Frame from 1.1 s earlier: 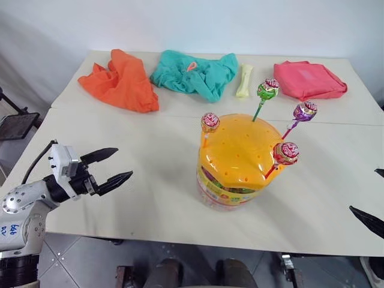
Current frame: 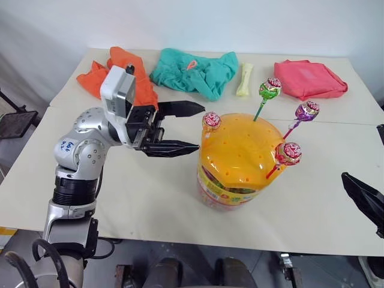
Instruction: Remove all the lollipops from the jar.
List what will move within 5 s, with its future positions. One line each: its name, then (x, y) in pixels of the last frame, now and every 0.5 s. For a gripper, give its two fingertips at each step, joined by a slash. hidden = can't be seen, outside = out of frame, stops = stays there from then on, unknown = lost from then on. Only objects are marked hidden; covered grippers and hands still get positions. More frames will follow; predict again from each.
orange lollipop: (209, 127) (204, 132) (149, 158) (105, 178) (102, 176) (99, 175) (97, 174) (94, 177) stops
purple lollipop: (302, 116) (307, 117) (305, 116) (302, 115) (311, 112) (319, 110) (347, 107) (347, 177) (345, 190) (342, 196) (342, 196)
green lollipop: (268, 94) (273, 95) (270, 94) (268, 94) (272, 94) (277, 95) (274, 95) (265, 92) (268, 92) (269, 92) (290, 77)
red lollipop: (286, 157) (289, 158) (287, 158) (286, 157) (286, 160) (286, 163) (287, 163) (276, 159) (279, 159) stops
left gripper: (205, 109)/(200, 147) (204, 133)/(206, 139) (150, 156)/(152, 160) (110, 175)/(111, 177) (127, 154)/(126, 165) (143, 132)/(141, 152) (162, 128)/(157, 154) (167, 145)/(158, 173) (164, 144)/(156, 169) (158, 133)/(154, 156) (159, 132)/(157, 155)
right gripper: (376, 127)/(343, 173) (370, 131)/(337, 175) (347, 140)/(324, 183) (319, 155)/(308, 196) (311, 137)/(304, 163) (303, 118)/(299, 131) (324, 105)/(321, 109) (344, 175)/(339, 180) (329, 151)/(316, 170) (280, 99)/(269, 126) (264, 79)/(258, 95)

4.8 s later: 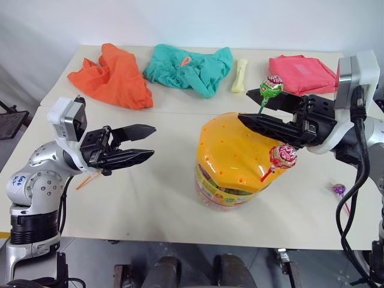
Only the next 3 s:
green lollipop: (269, 92) (320, 56) (363, 158) (358, 178) hidden hidden hidden
red lollipop: (281, 159) (281, 159) (278, 158) (279, 158) (283, 159) (292, 155) (319, 136)
left gripper: (157, 129)/(155, 152) (163, 136)/(160, 161) (174, 159)/(166, 187) (172, 155)/(165, 183) (171, 153)/(163, 181) (171, 152)/(163, 180) (172, 150)/(164, 178)
right gripper: (246, 93)/(238, 116) (290, 59)/(287, 63) (350, 156)/(345, 161) (344, 168)/(331, 187) (294, 154)/(291, 193) (263, 153)/(266, 186) (281, 146)/(280, 151)

